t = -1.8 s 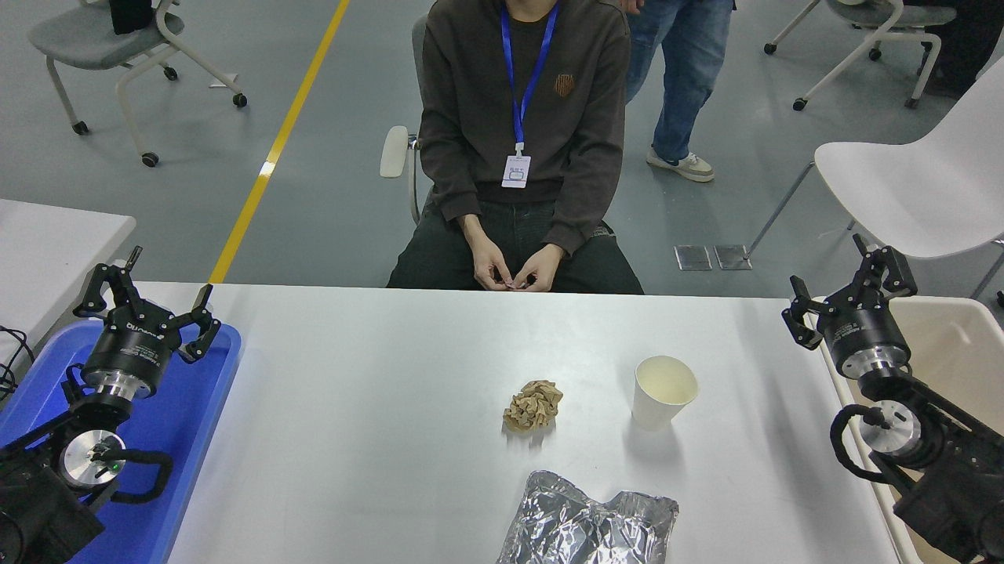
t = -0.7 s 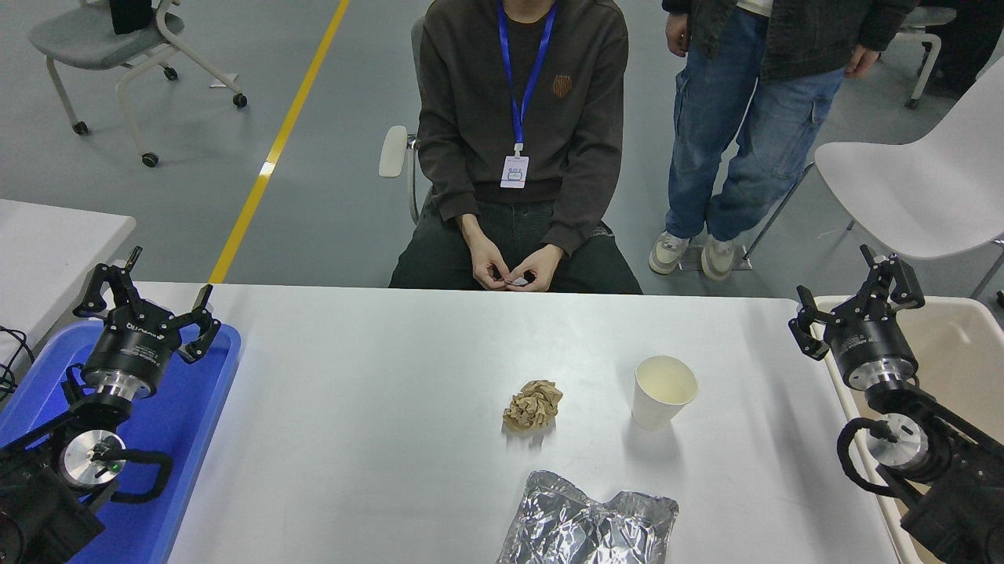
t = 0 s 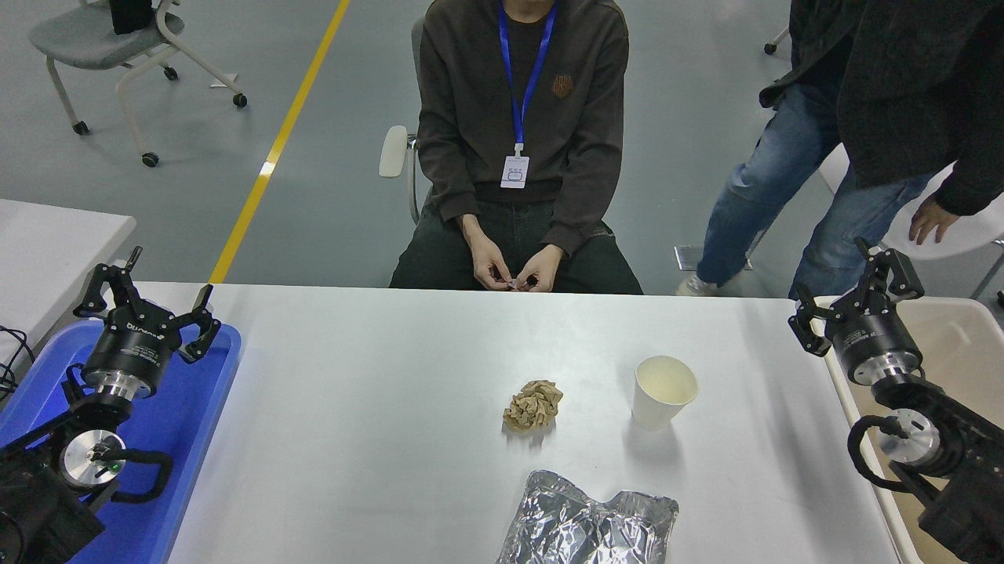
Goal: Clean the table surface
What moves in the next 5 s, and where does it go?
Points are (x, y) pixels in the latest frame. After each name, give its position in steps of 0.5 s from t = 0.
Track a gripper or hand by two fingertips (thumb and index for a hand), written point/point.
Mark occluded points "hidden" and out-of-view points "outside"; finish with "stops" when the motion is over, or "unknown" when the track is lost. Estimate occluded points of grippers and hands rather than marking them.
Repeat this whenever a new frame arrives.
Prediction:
white paper cup: (662, 392) (662, 392) (662, 392) (662, 392) (662, 392) (662, 392) (662, 392) (662, 392) (663, 392) (669, 390) (682, 381)
left hand: (511, 282)/(505, 288) (505, 280)/(499, 287) (505, 277)/(500, 287) (507, 279)/(502, 287) (507, 278)/(502, 287) (508, 278)/(503, 287) (522, 276)/(516, 285) (524, 266)/(518, 277) (516, 254)/(511, 265) stops
right hand: (519, 280)/(525, 288) (513, 279)/(522, 287) (522, 279)/(522, 288) (521, 280)/(524, 288) (521, 280)/(525, 288) (518, 279)/(524, 287) (531, 276)/(535, 285) (533, 266)/(537, 277) (523, 255)/(529, 267) (526, 254)/(531, 264) (534, 261)/(536, 270)
robot's right gripper: (861, 238)/(804, 278) (848, 217)/(808, 271) (743, 269)/(754, 320) (685, 325)/(725, 354) (644, 369)/(695, 382) (646, 368)/(699, 377) (652, 376)/(705, 378) (660, 390)/(687, 390) (678, 387)/(679, 387) (682, 392)/(682, 392) (698, 378)/(698, 378)

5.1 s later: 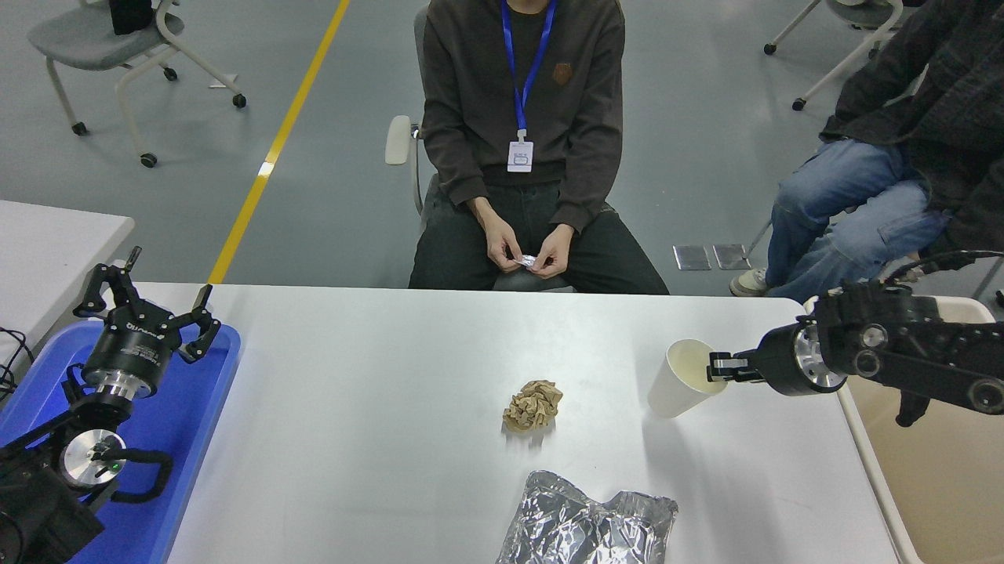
white paper cup: (686, 378) (755, 338) (856, 315) (938, 338) (944, 367) (963, 396) (968, 405) (968, 407) hidden hidden hidden
left hand: (521, 257)/(515, 266) (531, 265)/(524, 274) (527, 265)/(521, 274) (526, 263)/(519, 273) (529, 14)/(519, 12) (535, 4)/(529, 0) (538, 3)/(530, 0) (536, 3)/(530, 0) (524, 1)/(518, 0) (516, 0)/(510, 0) (514, 0)/(507, 0)
robot's right gripper: (703, 374)/(703, 374) (772, 330)/(772, 330) (873, 311)/(873, 311) (970, 339)/(970, 339) (975, 374)/(975, 374) (992, 400)/(992, 400) (1001, 412)/(1001, 412) (969, 406)/outside (965, 387)/outside (962, 374)/outside (975, 376)/outside

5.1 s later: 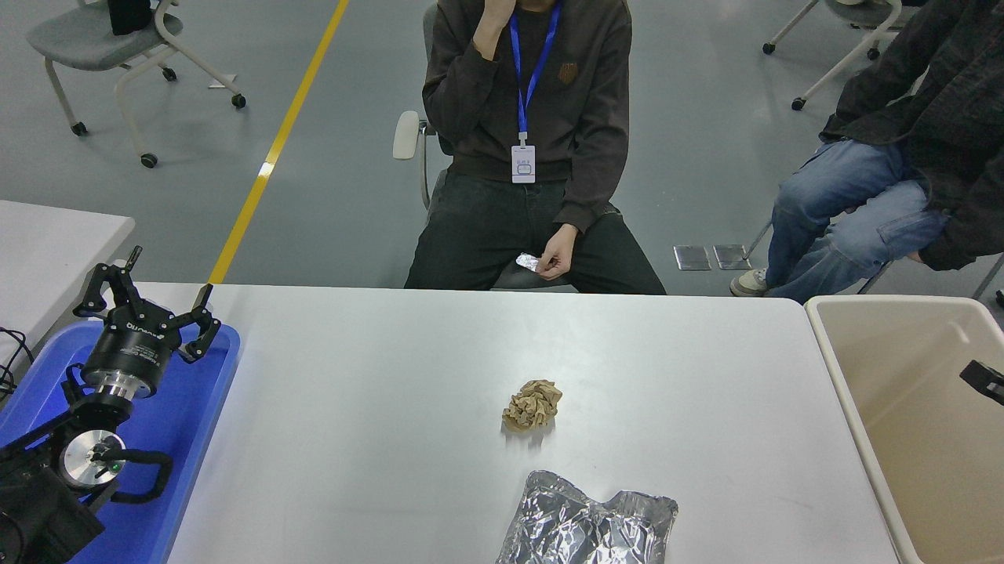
left hand: (513, 0)/(507, 0) (511, 0)/(507, 0) (511, 0)/(507, 0) (511, 0)/(507, 0) (517, 22)/(512, 24) (548, 149)/(539, 160) (546, 239)/(532, 263) (538, 255)/(528, 266) (535, 255)/(530, 263) (539, 246)/(534, 257) (552, 250)/(547, 262)
right hand: (540, 263)/(543, 273) (541, 263)/(544, 273) (540, 263)/(543, 273) (541, 263)/(544, 272) (545, 263)/(549, 271) (551, 260)/(554, 269) (548, 261)/(552, 269) (543, 258)/(547, 267) (540, 256)/(543, 266) (544, 247)/(544, 259) (556, 252)/(555, 264)
robot's right gripper: (973, 365)/outside (960, 326)/outside (971, 260)/(967, 318) (914, 204)/(869, 255) (789, 189)/(743, 240) (739, 204)/(697, 256) (745, 217)/(708, 266) (767, 213)/(730, 262) (821, 222)/(779, 270) (800, 236)/(761, 283) (797, 237)/(761, 284)

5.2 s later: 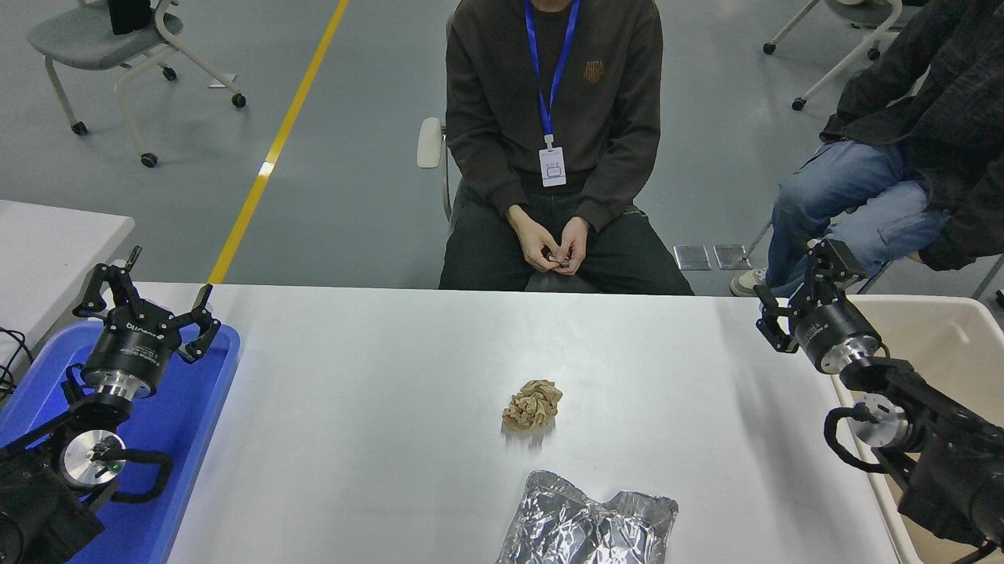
left hand: (559, 254)/(554, 266) (554, 247)/(549, 258) (554, 246)/(548, 257) (555, 246)/(549, 257) (552, 245)/(546, 256) (540, 243)/(534, 253) (523, 235)/(515, 245) (496, 216)/(490, 225) (513, 227)/(506, 236) (537, 236)/(531, 246) (550, 239)/(545, 250)
right hand: (562, 255)/(560, 268) (558, 247)/(555, 260) (557, 246)/(557, 258) (560, 244)/(559, 258) (556, 243)/(555, 258) (543, 241)/(542, 254) (526, 233)/(523, 246) (501, 214)/(497, 228) (518, 225)/(513, 239) (541, 233)/(538, 247) (555, 236)/(553, 250)
robot's right gripper: (799, 233)/(761, 280) (767, 215)/(738, 270) (711, 265)/(715, 316) (709, 295)/(725, 336) (697, 392)/(728, 431) (709, 489)/(755, 520) (701, 518)/(753, 547) (638, 538)/outside (617, 543)/outside (620, 559)/outside outside

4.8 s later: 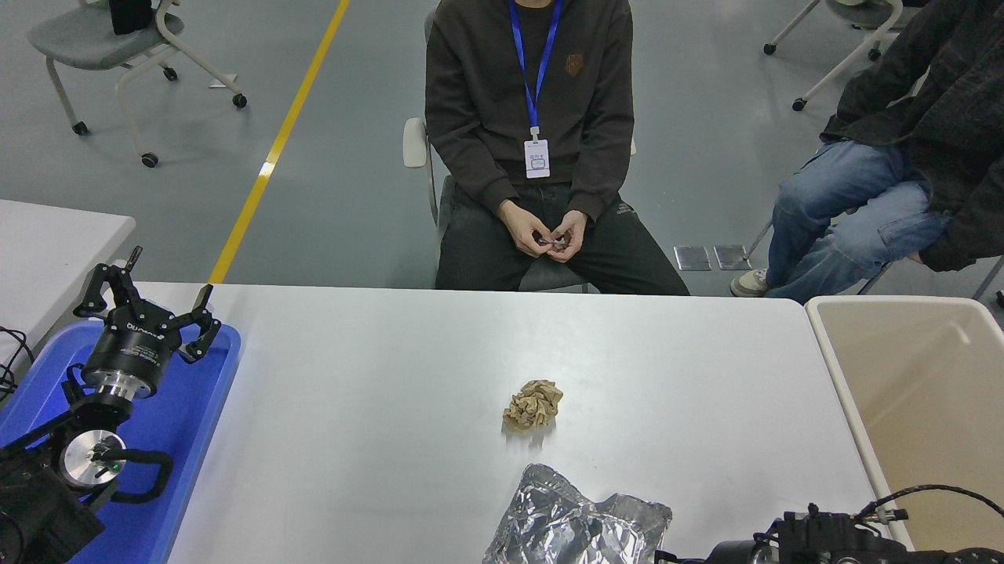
silver foil bag: (576, 533) (580, 528) (617, 502) (685, 429) (736, 378) (818, 316) (884, 271) (918, 276) (962, 310) (939, 358) (954, 387)
left hand: (551, 240)/(546, 251) (549, 238)/(543, 249) (549, 237)/(543, 248) (547, 237)/(543, 248) (543, 237)/(538, 246) (524, 232)/(518, 241) (516, 230)/(510, 240) (510, 227)/(504, 237) (510, 227)/(504, 237) (523, 229)/(516, 238) (532, 225)/(526, 236)
right hand: (555, 237)/(554, 251) (554, 235)/(551, 249) (554, 233)/(551, 248) (552, 233)/(549, 248) (547, 233)/(546, 248) (529, 229)/(526, 243) (521, 227)/(517, 241) (515, 224)/(510, 238) (515, 224)/(510, 238) (527, 224)/(523, 240) (538, 222)/(534, 236)
robot's right gripper: outside outside (670, 526)/(670, 526) (738, 454)/(738, 454) (796, 402)/(796, 402) (873, 350)/(873, 350) (931, 319)/(931, 319) (967, 338)/(967, 338) outside (983, 415)/(983, 415) outside

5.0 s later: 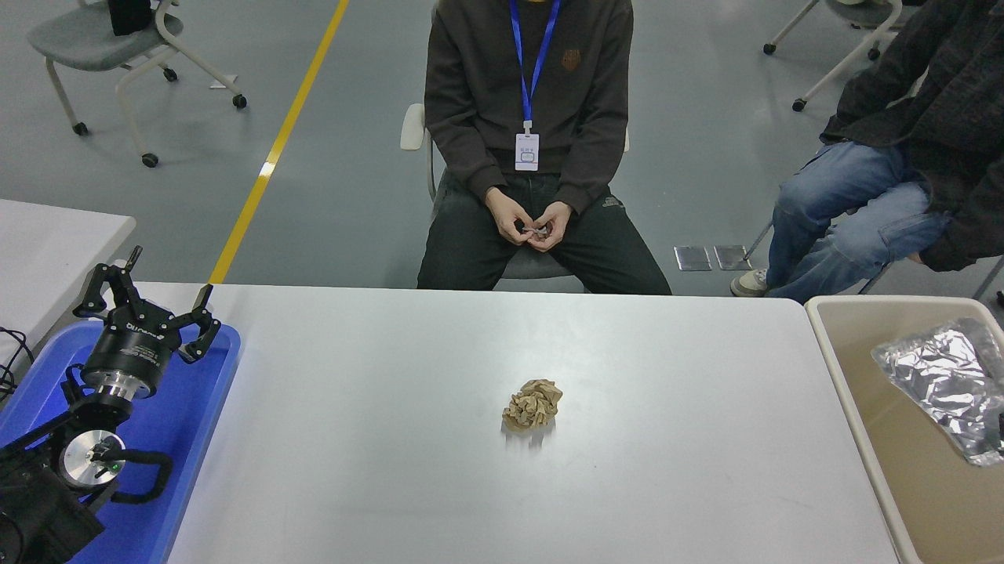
silver foil bag: (954, 387) (957, 402) (947, 419) (926, 448) hidden hidden hidden hidden hidden hidden hidden
left hand: (532, 226)/(525, 237) (543, 219)/(538, 232) (543, 219)/(538, 232) (543, 220)/(538, 232) (543, 221)/(538, 232) (543, 220)/(538, 232) (543, 221)/(538, 232) (543, 219)/(538, 232) (535, 224)/(529, 235) (524, 225)/(518, 236) (511, 222)/(506, 233)
right hand: (538, 222)/(533, 237) (547, 218)/(544, 230) (547, 218)/(544, 230) (547, 218)/(544, 231) (547, 218)/(544, 232) (547, 218)/(544, 231) (549, 218)/(544, 232) (547, 218)/(544, 230) (541, 221)/(537, 235) (529, 222)/(526, 236) (517, 219)/(514, 233)
robot's right gripper: outside outside outside outside (1002, 422)/outside outside (993, 331)/(964, 389) (881, 265)/(835, 316) (803, 245)/(752, 290) (811, 258)/(759, 297) (813, 263)/(762, 303)

